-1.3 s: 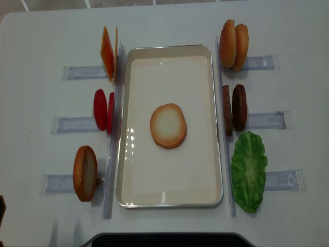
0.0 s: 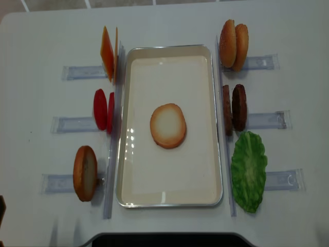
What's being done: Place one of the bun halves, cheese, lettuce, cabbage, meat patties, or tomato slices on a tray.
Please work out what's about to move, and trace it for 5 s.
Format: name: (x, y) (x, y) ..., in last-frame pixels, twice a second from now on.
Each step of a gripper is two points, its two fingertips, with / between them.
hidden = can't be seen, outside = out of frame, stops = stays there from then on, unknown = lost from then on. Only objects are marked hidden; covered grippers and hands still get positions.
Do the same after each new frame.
green lettuce leaf: (250, 169) (250, 169) (250, 169) (250, 169) (250, 169) (251, 167) (252, 165) (252, 163) (245, 127) (203, 114) (165, 117)
black robot gripper: outside outside (285, 140)/(282, 127) (263, 143)/(254, 132) (255, 147)/(246, 137) (254, 147)/(247, 139) (256, 145)/(250, 139) (257, 143)/(254, 140) (250, 112)/(247, 110) (209, 102)/(205, 100) (167, 105)/(164, 103)

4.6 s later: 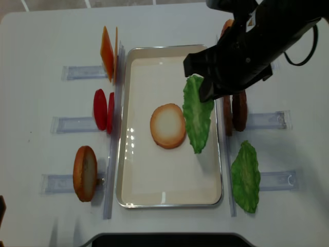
green lettuce leaf: (198, 113) (161, 118) (151, 114) (154, 120) (159, 126) (161, 129) stops
black robot gripper: (204, 101)/(200, 99) (163, 105)/(160, 103) (152, 103)/(149, 101) (158, 106)/(155, 104) (164, 108)/(158, 107) outside outside outside outside outside outside

